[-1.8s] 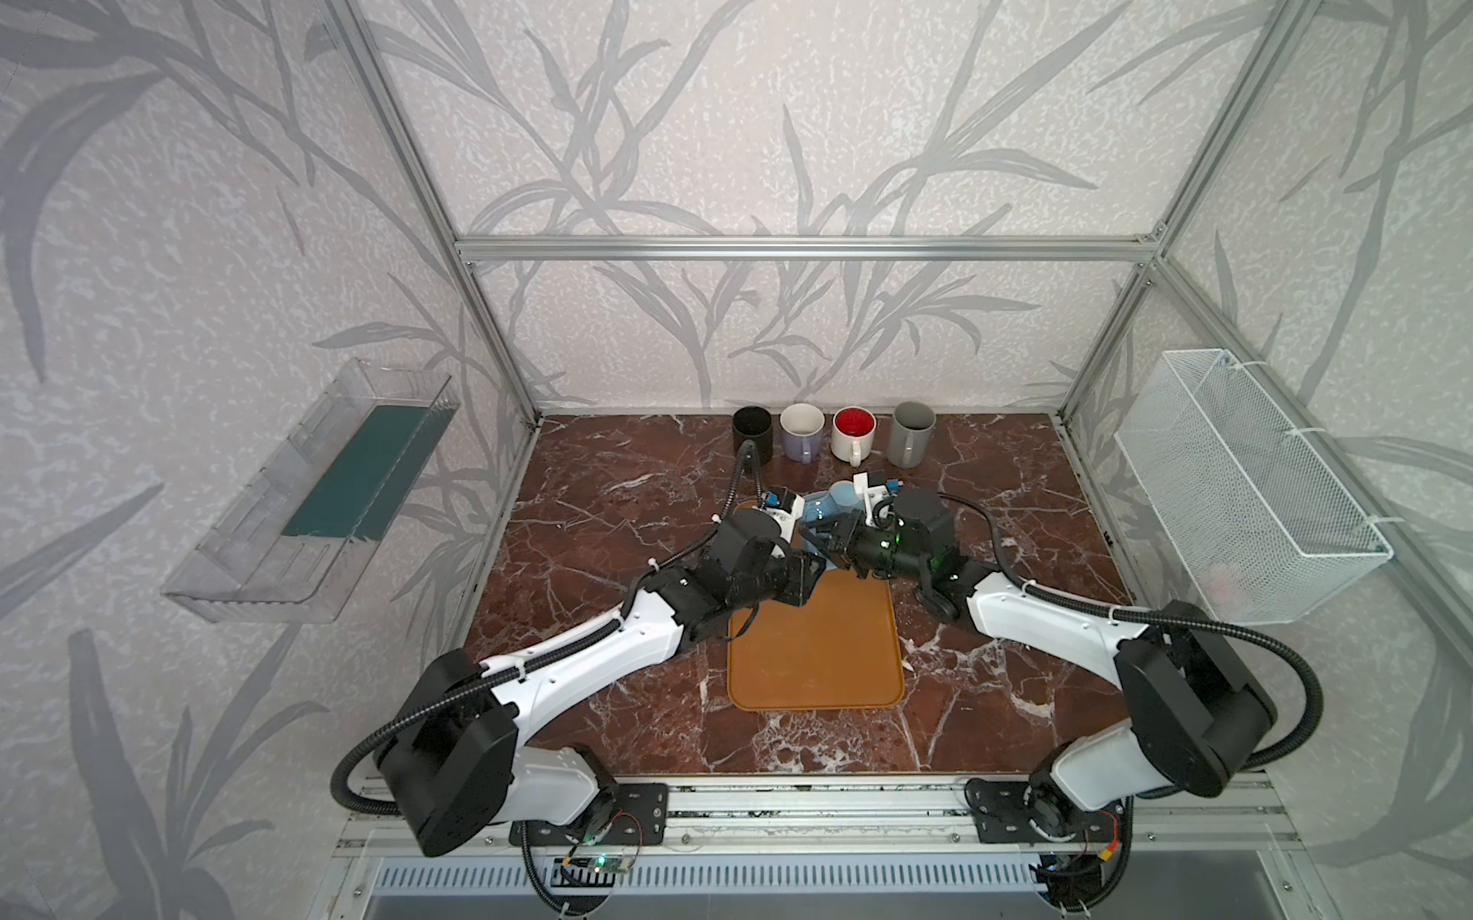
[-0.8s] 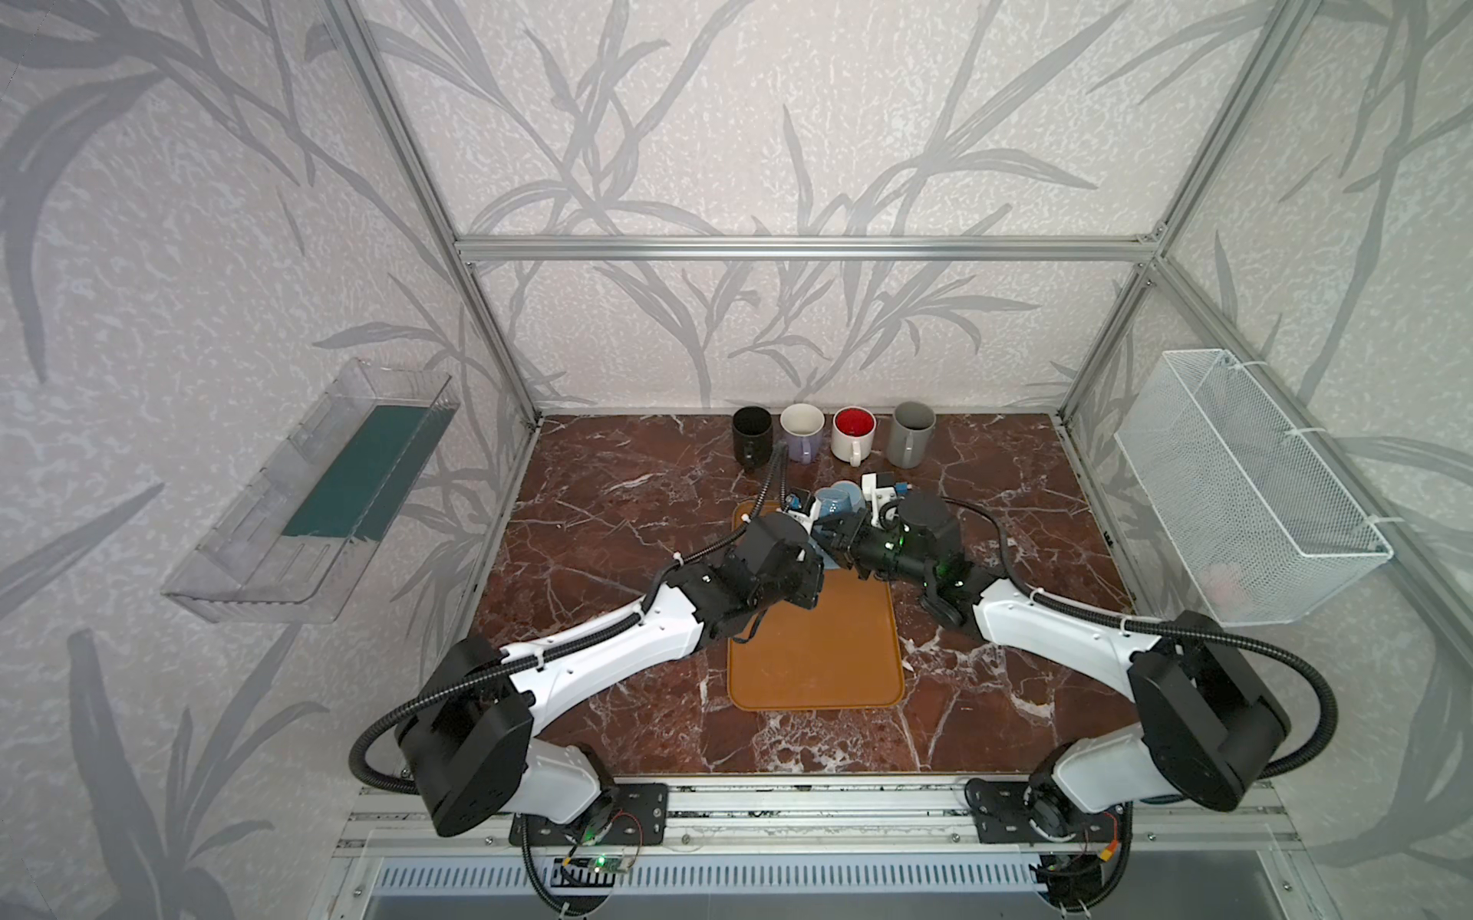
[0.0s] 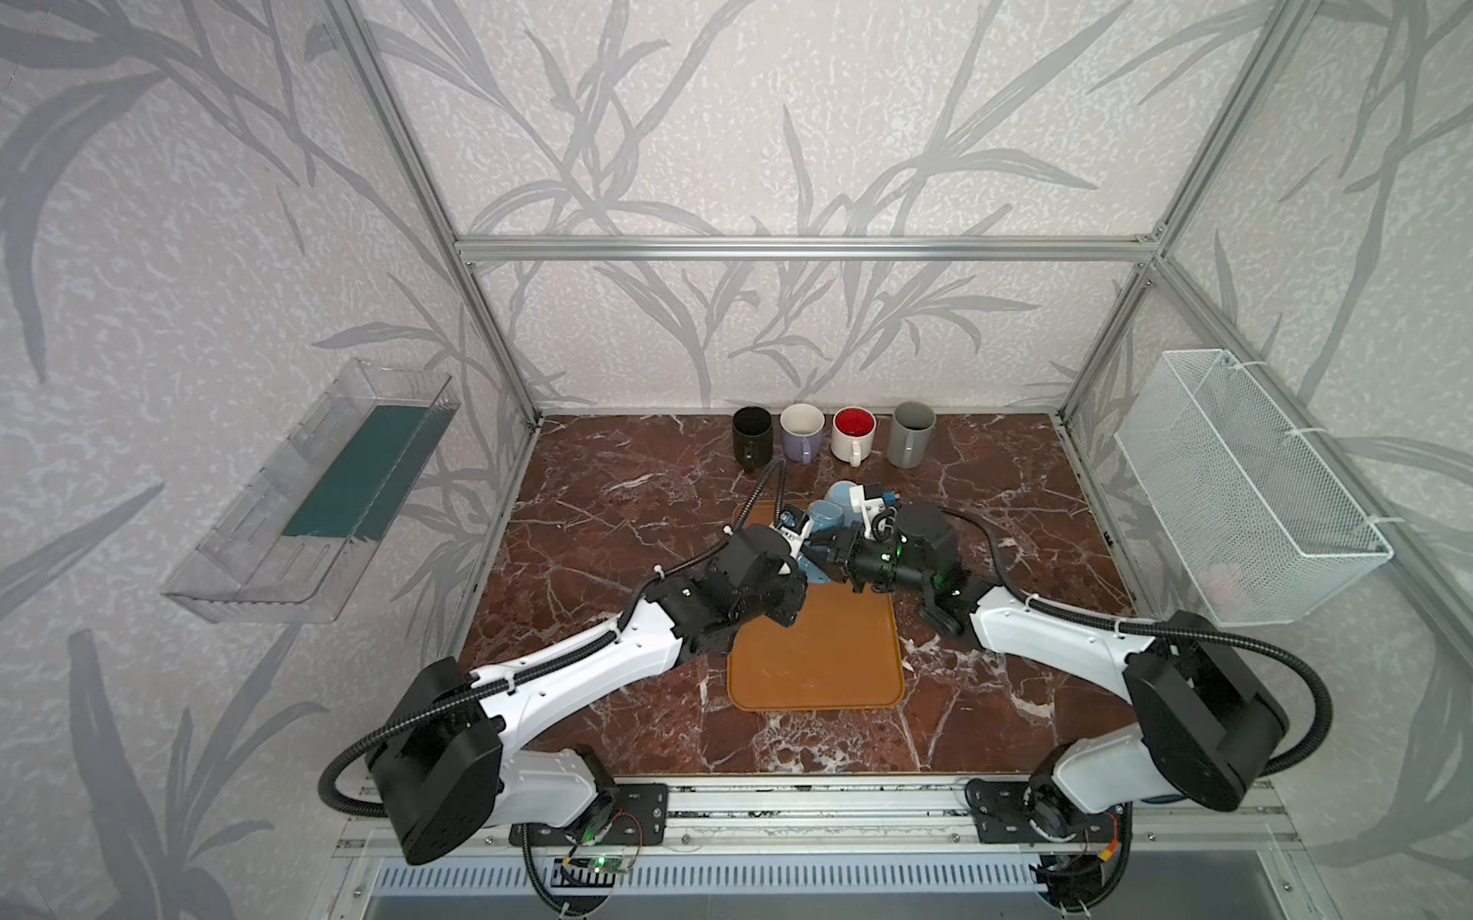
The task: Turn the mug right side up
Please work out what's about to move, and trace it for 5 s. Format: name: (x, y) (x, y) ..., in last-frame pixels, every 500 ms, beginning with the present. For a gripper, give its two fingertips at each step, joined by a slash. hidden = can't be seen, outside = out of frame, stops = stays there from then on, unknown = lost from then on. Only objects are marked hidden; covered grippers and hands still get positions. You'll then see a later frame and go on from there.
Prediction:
blue mug with flower print: (819, 540) (817, 547) (814, 550) (813, 554) (810, 554) (808, 554) (806, 554) (802, 557) (794, 565) (791, 575) (809, 594)
robot's left gripper: (793, 570)/(799, 573) (789, 571)/(796, 575) (785, 569)/(795, 574) (787, 562)/(795, 567) (786, 562)/(797, 569) (777, 565)/(792, 573) (782, 565)/(787, 568) (778, 565)/(784, 569) (770, 572)/(776, 575) (765, 583)/(770, 588) (786, 594)/(789, 600)
robot's right gripper: (797, 542)/(797, 542) (793, 544)/(794, 546) (790, 544)/(791, 545) (789, 546)/(789, 548) (787, 545)/(787, 546) (785, 542)/(786, 544) (782, 545)/(782, 546) (780, 546)/(780, 549) (783, 552)/(785, 560) (820, 577)/(828, 574) (826, 575)/(834, 553)

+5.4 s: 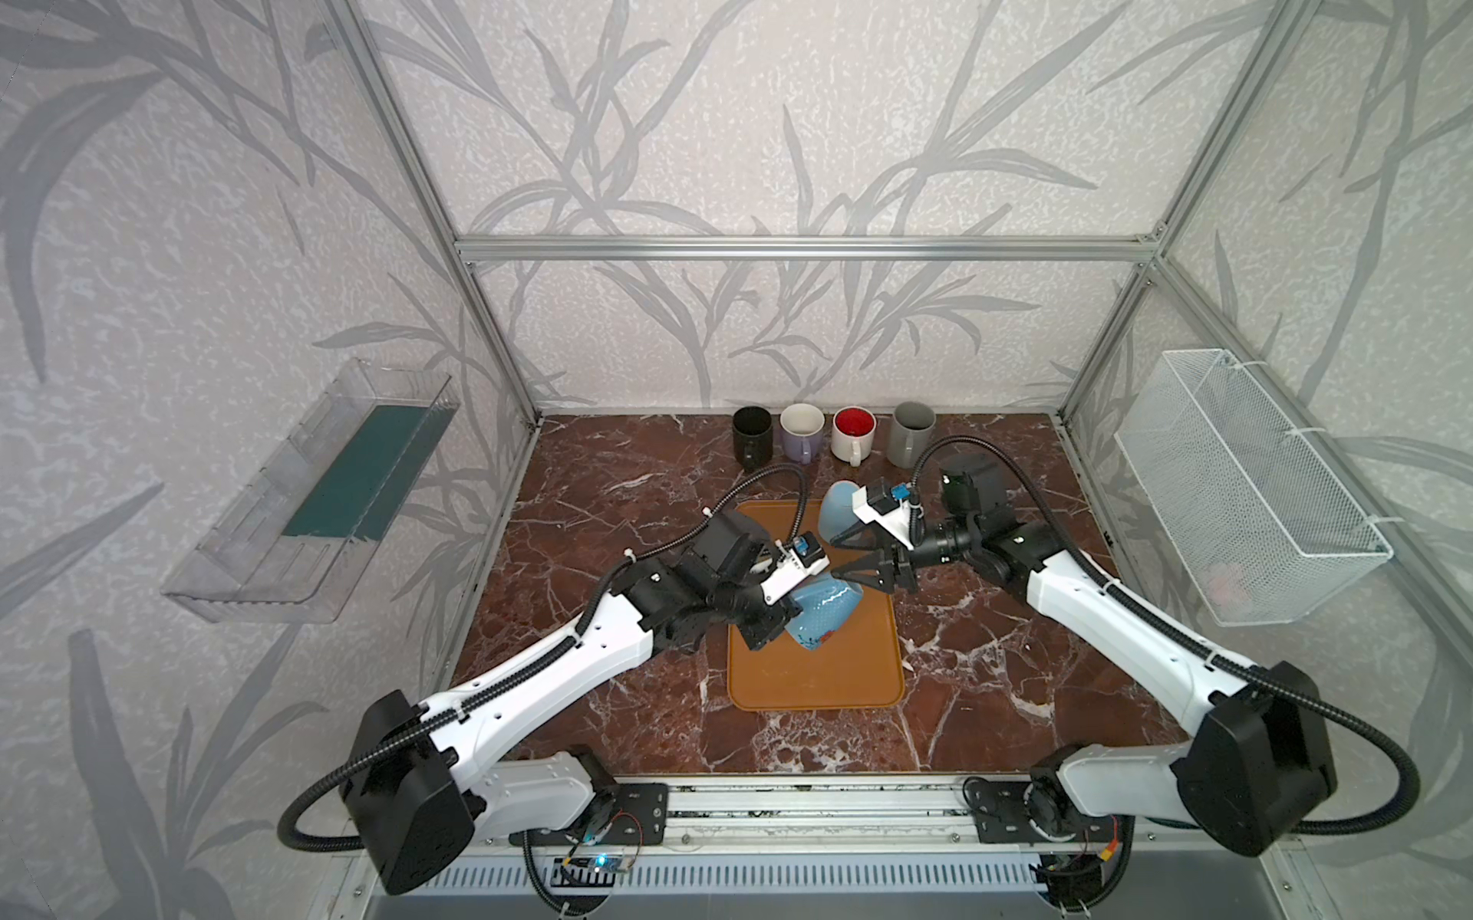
blue mug with flower print: (822, 607) (822, 614) (819, 616) (817, 619) (814, 605) (809, 589) (795, 563) (773, 535) (762, 514) (768, 500) (776, 492)
robot's left gripper: (796, 605)/(799, 611) (799, 610)/(802, 616) (799, 608)/(802, 615) (794, 616)/(797, 622) (798, 599)/(801, 605) (791, 581)/(796, 586) (771, 561)/(777, 562) (754, 549)/(760, 548) (738, 529)/(742, 526) (752, 519)/(754, 517) (755, 513)/(757, 510)
robot's right gripper: (833, 573)/(832, 547) (826, 599)/(821, 573) (819, 605)/(815, 583) (816, 600)/(814, 578) (819, 596)/(819, 574) (831, 577)/(836, 560) (840, 565)/(847, 554) (839, 559)/(848, 553) (822, 550)/(837, 550) (813, 526)/(820, 541) (804, 513)/(807, 524)

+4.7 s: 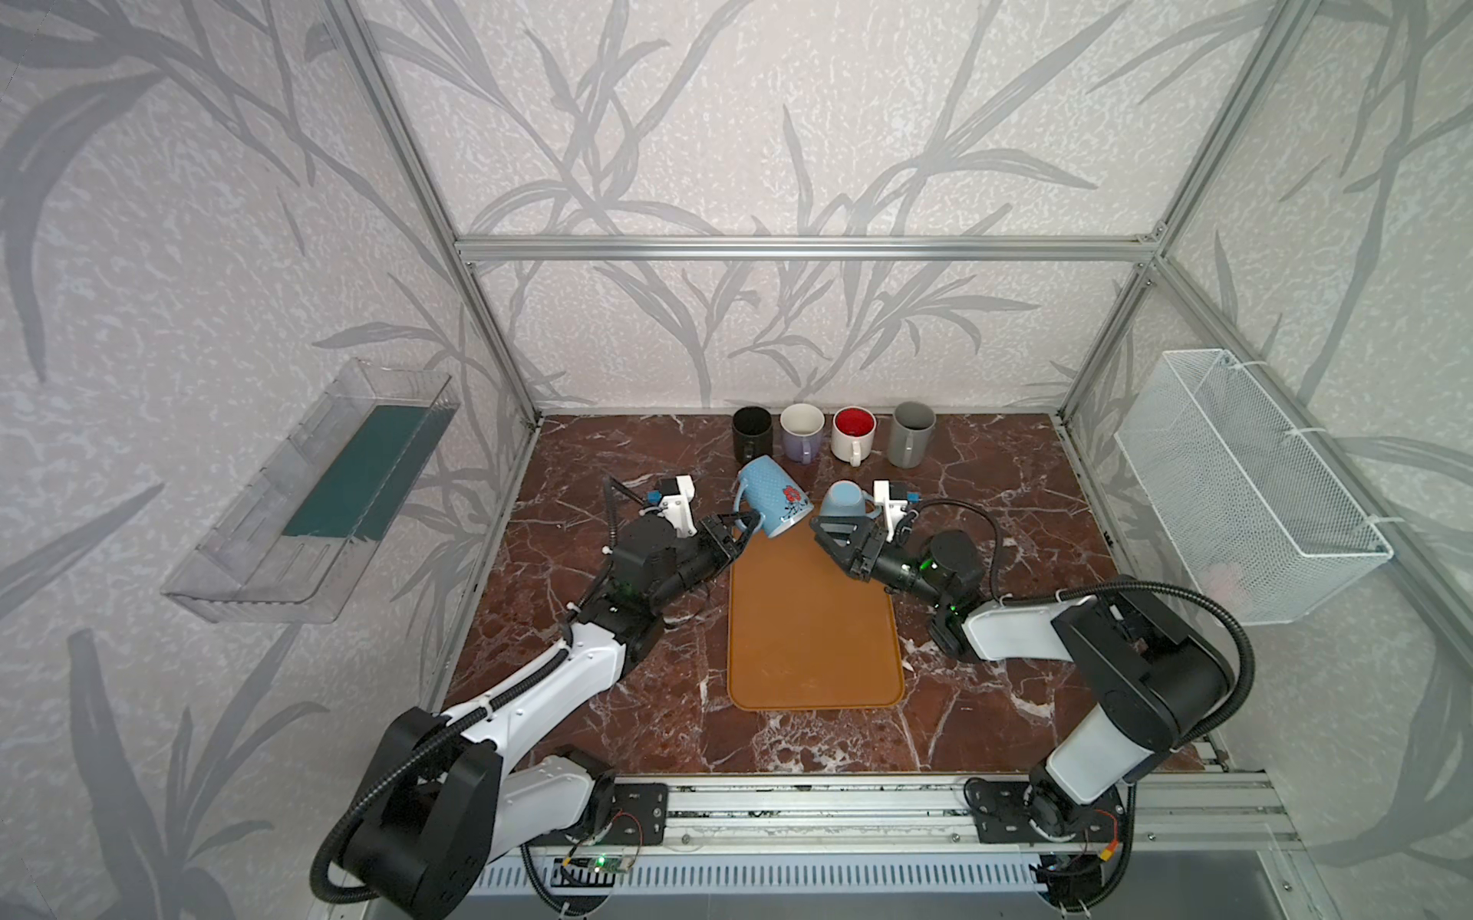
blue mug with flower print: (771, 495) (779, 490) (786, 485) (791, 483) (791, 485) (789, 491) (789, 509) (796, 543) (802, 568) (809, 570) (820, 564)
robot's left gripper: (753, 518)/(755, 515) (759, 513)/(761, 510) (768, 511)/(770, 508) (775, 512)/(777, 509) (775, 513)/(777, 510) (773, 519)/(779, 512) (772, 535)/(780, 528) (771, 572)/(782, 565) (766, 596)/(778, 590) (761, 602)/(778, 603) (766, 601)/(784, 610)
robot's right gripper: (812, 522)/(815, 535) (801, 511)/(805, 523) (799, 497)/(802, 509) (799, 497)/(802, 507) (799, 497)/(802, 507) (799, 497)/(802, 508) (801, 513)/(805, 526) (806, 545)/(814, 560) (806, 568)/(818, 585) (807, 573)/(824, 590) (822, 555)/(845, 572)

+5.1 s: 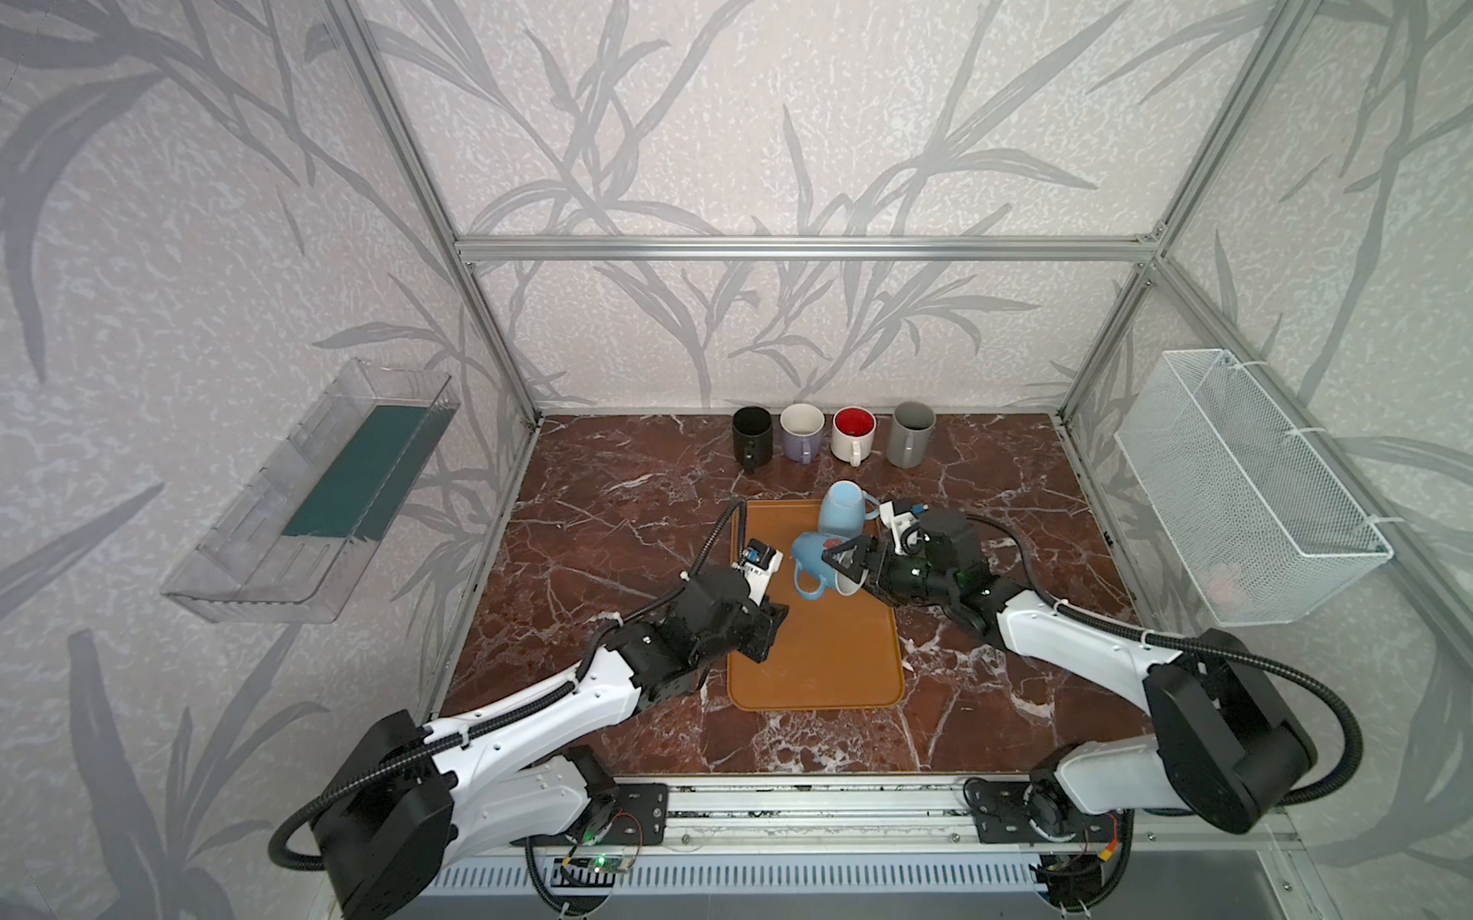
blue mug with flower print: (824, 566) (833, 578) (838, 587) (837, 589) (836, 591) (837, 595) (836, 596) (830, 592) (827, 582) (818, 570) (766, 541)
robot's left gripper: (771, 601)/(788, 611) (802, 617)/(813, 632) (811, 614)/(821, 630) (815, 607)/(825, 622) (822, 606)/(829, 619) (828, 608)/(831, 615) (827, 605)/(830, 612) (818, 602)/(821, 608) (811, 596)/(815, 603) (782, 581)/(787, 586) (743, 559)/(749, 563)
robot's right gripper: (824, 558)/(848, 575) (829, 573)/(856, 590) (831, 577)/(859, 596) (832, 575)/(860, 594) (831, 580)/(860, 599) (833, 582)/(864, 603) (833, 579)/(862, 600) (829, 575)/(856, 598) (825, 570)/(851, 595) (823, 559)/(847, 583) (839, 548)/(863, 570)

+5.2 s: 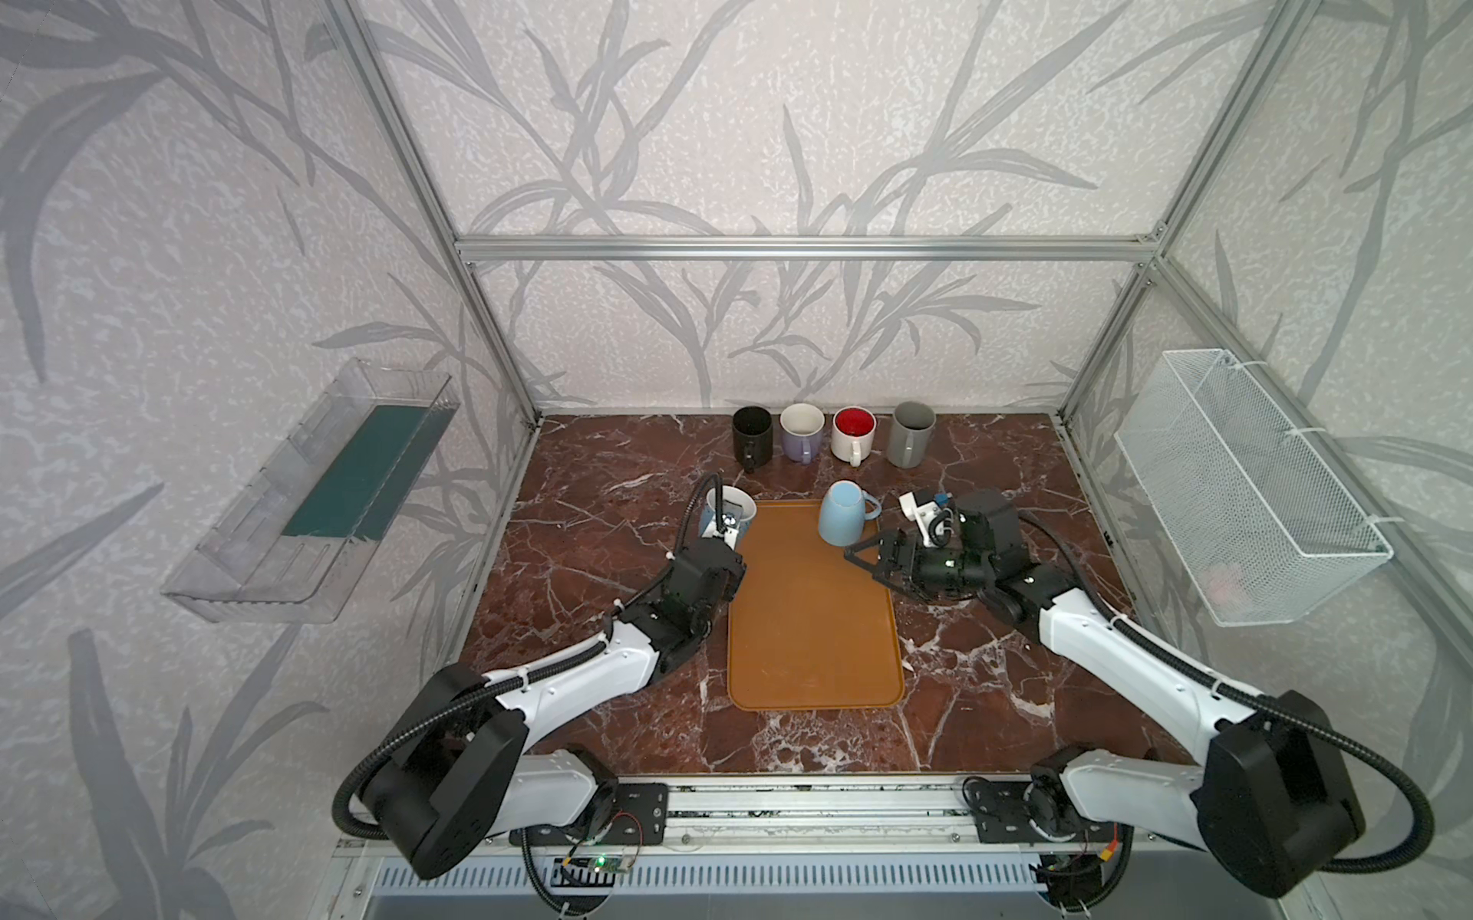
blue mug with flower print: (730, 515) (693, 476) (695, 449) (702, 438) stops
robot's left gripper: (711, 533)/(718, 535) (679, 495)/(686, 496) (687, 460)/(693, 459) (695, 452)/(701, 451) (699, 446)/(704, 446) (697, 437)/(713, 435) (693, 448)/(712, 446) (688, 434)/(709, 432) (677, 438)/(700, 435) (669, 474)/(694, 470) (675, 511)/(700, 507)
robot's right gripper: (847, 555)/(872, 574) (867, 567)/(894, 581) (876, 573)/(905, 587) (884, 576)/(915, 592) (885, 577)/(917, 592) (886, 577)/(918, 592) (887, 577)/(919, 592) (890, 576)/(926, 583) (892, 554)/(935, 545) (876, 516)/(913, 505) (851, 504)/(874, 489)

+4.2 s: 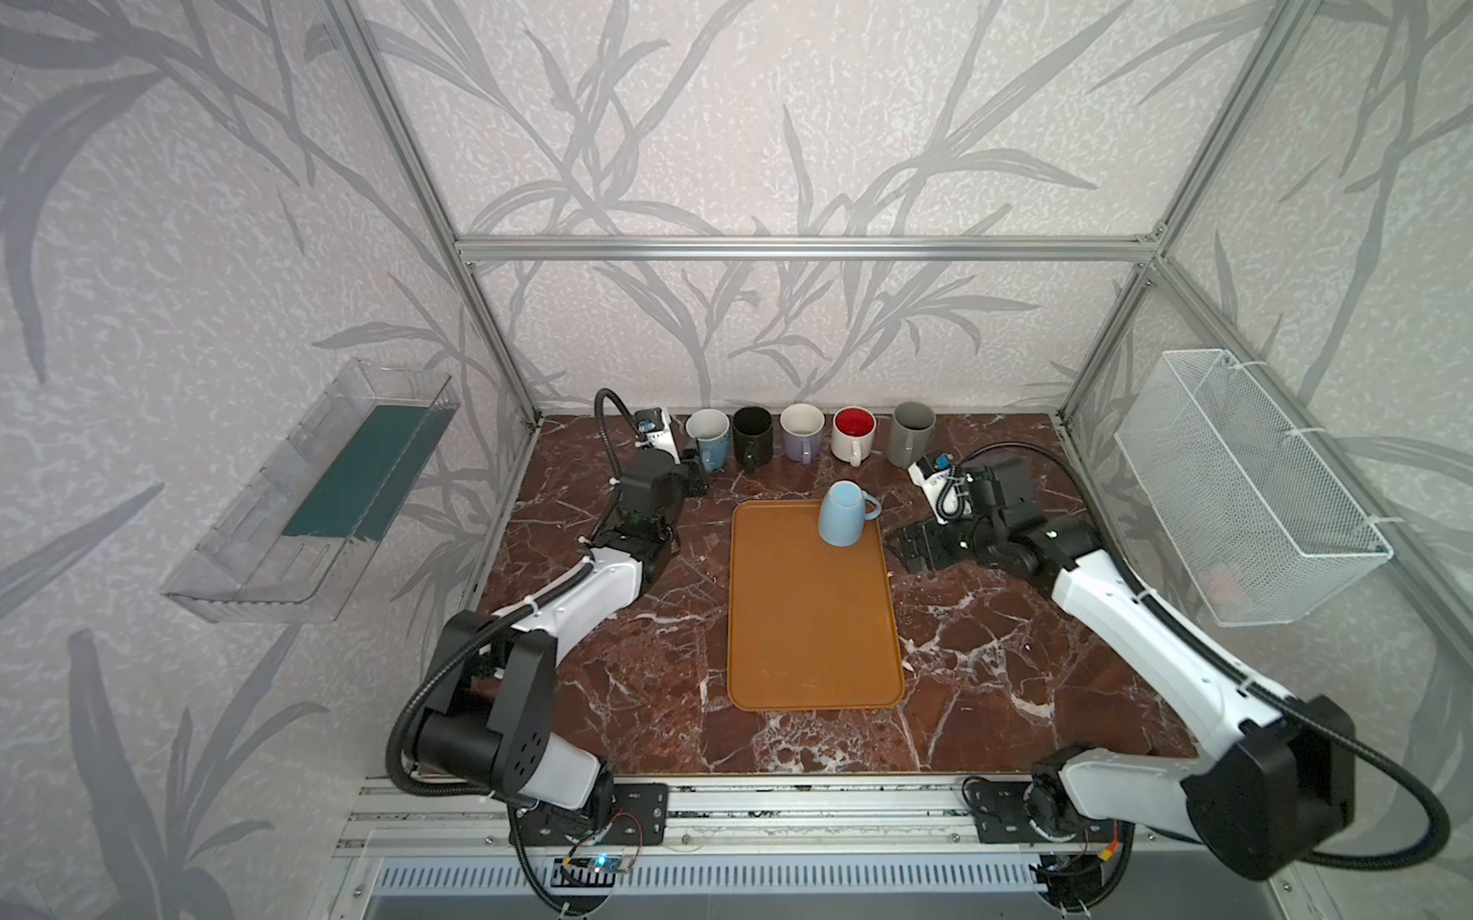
robot's left gripper: (669, 446)/(695, 442) (675, 497)/(700, 493) (675, 512)/(700, 507) (682, 520)/(707, 516) (679, 522)/(704, 518) stops
robot's right gripper: (886, 539)/(929, 522) (862, 503)/(892, 494) (849, 499)/(869, 483) (844, 501)/(857, 484) (846, 511)/(858, 497) (851, 535)/(867, 521) (859, 532)/(875, 520) (857, 536)/(865, 529) stops

